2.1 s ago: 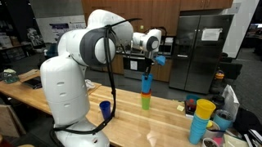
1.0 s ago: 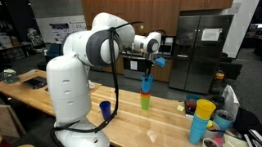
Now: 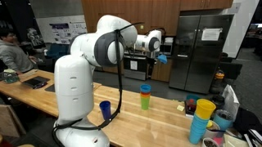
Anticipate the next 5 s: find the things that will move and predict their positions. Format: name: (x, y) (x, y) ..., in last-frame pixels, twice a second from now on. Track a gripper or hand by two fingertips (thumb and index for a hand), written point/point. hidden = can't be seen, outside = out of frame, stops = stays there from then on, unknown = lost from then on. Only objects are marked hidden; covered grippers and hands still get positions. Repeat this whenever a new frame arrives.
human hand: (35, 58)/(37, 61) (55, 63)/(57, 66) outside outside outside (210, 55)/(212, 57) (248, 54)/(249, 56) outside outside outside outside
gripper: (149, 78)/(147, 81) (151, 75)/(152, 79) (153, 77)/(156, 80) (153, 78)/(156, 82) (149, 80)/(153, 83) (139, 85)/(143, 87) (134, 92)/(139, 94) (131, 97)/(137, 99) (127, 100)/(133, 102) (120, 99)/(127, 100) (118, 100)/(125, 100)

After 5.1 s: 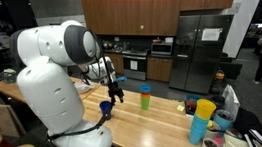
dark blue plastic cup: (106, 110) (106, 110) (106, 110) (106, 110) (106, 110) (106, 110) (106, 111) (107, 111) (109, 111) (109, 104) (110, 91)
gripper: (117, 100)/(124, 101) (114, 104)/(121, 104) (109, 102)/(116, 102) (110, 105)/(117, 105) (108, 106)/(115, 106) (108, 107)/(115, 107) (107, 108)/(115, 108) (108, 110)/(114, 110) (111, 110)/(112, 110) (111, 106)/(112, 106) (111, 95)/(111, 95)

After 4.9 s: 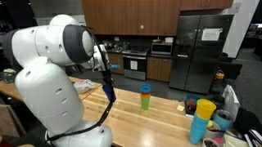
dark blue plastic cup: (109, 93) (114, 79) (120, 70) (128, 66) (135, 66) (139, 68) (143, 70) (145, 72) (146, 75) (147, 76) (147, 78)
gripper: (111, 97)/(111, 97) (113, 82)/(114, 82) (118, 71)/(118, 71) (126, 64)/(126, 65) (134, 63)/(134, 63) (139, 65)/(139, 65) (143, 66)/(143, 66) (147, 68)/(147, 68) (148, 71)/(149, 71) (149, 73)/(149, 73) (150, 75)/(150, 75)

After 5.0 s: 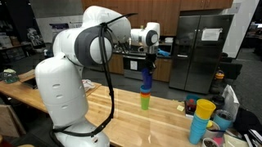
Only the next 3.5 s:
dark blue plastic cup: (147, 78) (146, 79) (145, 80) (144, 80) (143, 79) (144, 81) (145, 88) (145, 91)
gripper: (150, 75)/(150, 75) (150, 77)/(150, 77) (149, 78)/(149, 78) (146, 77)/(147, 77) stops

